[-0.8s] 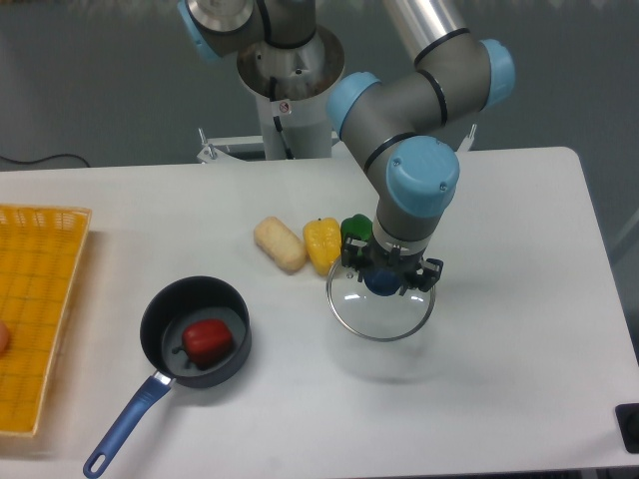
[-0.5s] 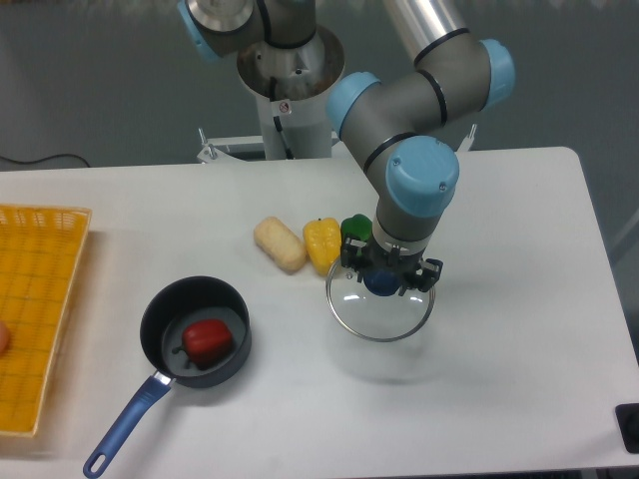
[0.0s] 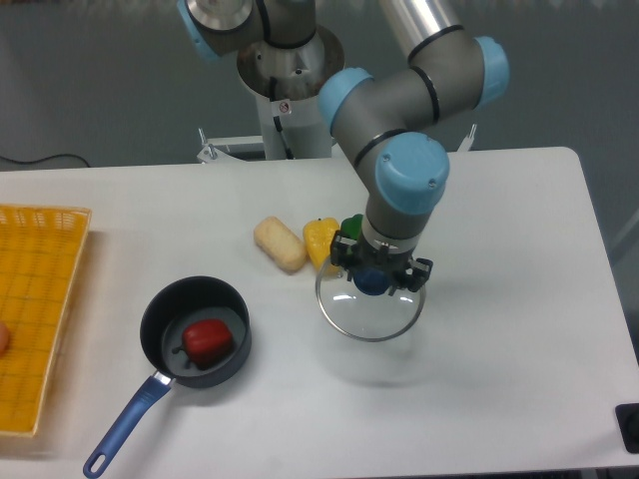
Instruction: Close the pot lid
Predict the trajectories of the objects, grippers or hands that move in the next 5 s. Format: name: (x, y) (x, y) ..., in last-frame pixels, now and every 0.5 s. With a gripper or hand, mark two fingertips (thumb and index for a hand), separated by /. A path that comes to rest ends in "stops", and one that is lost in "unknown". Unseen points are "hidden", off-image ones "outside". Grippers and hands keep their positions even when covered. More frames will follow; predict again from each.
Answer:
glass pot lid with blue knob: (370, 296) (331, 298) (291, 300) (252, 302) (226, 308) (206, 315) (195, 320) (193, 320) (192, 323) stops
gripper: (391, 291)/(361, 281) (354, 284)/(324, 273) (309, 292)/(279, 281) (267, 300)/(238, 288) (234, 307)/(207, 294) (212, 319)/(186, 305) (203, 321)/(177, 306) (201, 320)/(175, 306) (199, 325)/(173, 310) stops

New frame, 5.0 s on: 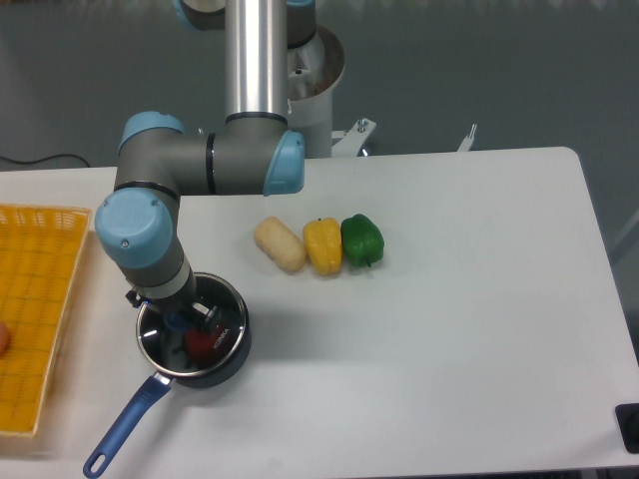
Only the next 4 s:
glass pot lid with blue knob: (192, 325) (192, 326) (193, 326) (193, 326) (193, 326) (193, 326) (193, 326) (193, 325) (50, 328)
hand on the left: outside outside outside outside outside (101, 446)/(92, 437) (159, 372)/(134, 346) (201, 328)/(182, 293) (29, 333)/(22, 316)
gripper: (199, 326)/(173, 312) (200, 327)/(174, 312) (200, 327)/(174, 312) (205, 328)/(170, 309) (211, 330)/(165, 304) (207, 316)/(162, 287) (249, 300)/(209, 264) (301, 284)/(272, 238) (383, 269)/(351, 223)

